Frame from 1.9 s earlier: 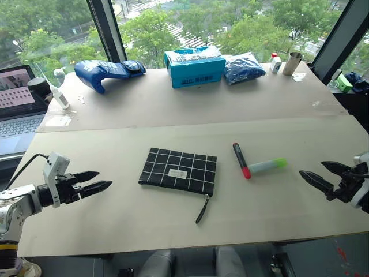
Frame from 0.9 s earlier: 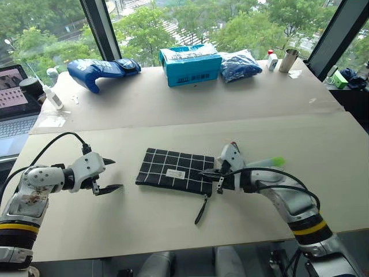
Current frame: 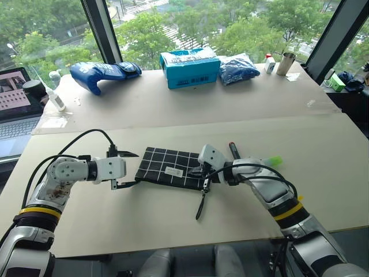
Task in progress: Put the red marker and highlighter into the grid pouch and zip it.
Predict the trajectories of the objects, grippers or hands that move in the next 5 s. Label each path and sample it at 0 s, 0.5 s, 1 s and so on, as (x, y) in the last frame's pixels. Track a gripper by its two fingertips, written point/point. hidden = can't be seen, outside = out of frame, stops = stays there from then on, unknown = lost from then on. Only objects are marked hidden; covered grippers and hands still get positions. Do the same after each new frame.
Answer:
black grid pouch: (174, 169) (176, 166) (175, 162) (172, 142) (170, 139) (171, 138) (171, 138) (171, 138) (172, 137) (175, 139) (181, 144)
left gripper: (139, 156)/(140, 181) (150, 162)/(148, 167) (149, 162)/(148, 164) (149, 155)/(150, 158) (147, 155)/(150, 157) (148, 156)/(151, 158) (149, 156)/(152, 158) (149, 154)/(151, 156) (151, 153)/(153, 155) (150, 154)/(152, 157) (153, 159)/(154, 162)
right gripper: (189, 171)/(187, 173) (190, 173)/(188, 174) (195, 151)/(193, 153) (230, 131)/(218, 140) (220, 137)/(204, 148) (203, 139)/(195, 145) (194, 140)/(191, 142) (171, 149)/(168, 151) (156, 156)/(153, 158) (221, 135)/(215, 143) (262, 146)/(257, 157)

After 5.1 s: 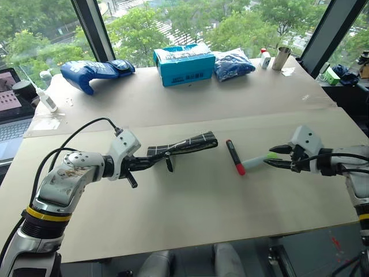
green highlighter: (261, 161) (261, 161) (261, 161) (256, 153) (250, 138) (217, 160) (222, 162) (221, 159) (219, 155) (214, 148) hidden
left gripper: (153, 160)/(155, 163) (153, 160)/(154, 163) (152, 160)/(154, 163) (151, 160)/(153, 163) (151, 160)/(153, 163) (153, 166)/(155, 168) (160, 164)/(161, 167) stops
right gripper: (269, 150)/(264, 161) (261, 150)/(257, 162) (257, 154)/(256, 167) (253, 146)/(251, 158) (248, 132)/(244, 141) (213, 154)/(211, 166) (218, 156)/(217, 167) (218, 153)/(216, 164) (216, 149)/(214, 159) (214, 144)/(212, 152) (203, 144)/(201, 152)

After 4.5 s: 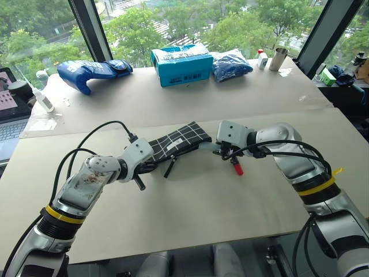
black grid pouch: (178, 144) (178, 143) (178, 143) (179, 143) (186, 139) (188, 139) (187, 140) (187, 139) (186, 139) (187, 143) (184, 143)
red and black marker: (234, 158) (232, 158) (231, 158) (230, 158) (232, 158) (232, 158) (231, 154) (230, 148) (228, 142) (205, 154) (210, 147)
green highlighter: (214, 148) hidden hidden hidden (193, 134) (192, 136) (191, 138) (190, 138) (190, 137) (193, 141) hidden
left gripper: (157, 164)/(158, 167) (158, 164)/(160, 167) (160, 164)/(161, 167) (164, 162)/(165, 165) (166, 157)/(167, 161) (165, 156)/(166, 160) (164, 157)/(166, 160) (163, 157)/(165, 160) (163, 157)/(164, 160) stops
right gripper: (214, 144)/(212, 152) (203, 144)/(201, 152) (192, 144)/(190, 152) (185, 138)/(180, 150) (211, 96)/(203, 125) (237, 130)/(223, 151) (235, 146)/(223, 160) (234, 144)/(226, 155) (234, 143)/(229, 149) (210, 151)/(208, 159) (209, 143)/(207, 148)

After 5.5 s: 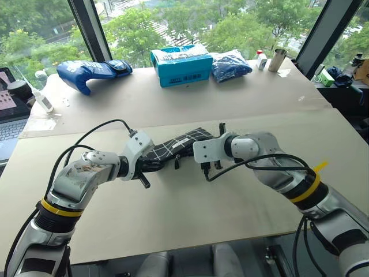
black grid pouch: (181, 145) (182, 147) (182, 140) (184, 143) (184, 143) (183, 143) (183, 143) (184, 143) (186, 144) (192, 146) (194, 150)
right gripper: (189, 146)/(188, 152) (188, 142)/(178, 156) (210, 115)/(204, 143) (220, 161)/(209, 176) (179, 157)/(167, 172) (181, 160)/(169, 174) (170, 163)/(164, 170) (193, 158)/(190, 162) (226, 147)/(221, 153) (244, 145)/(236, 155) (265, 151)/(257, 162)

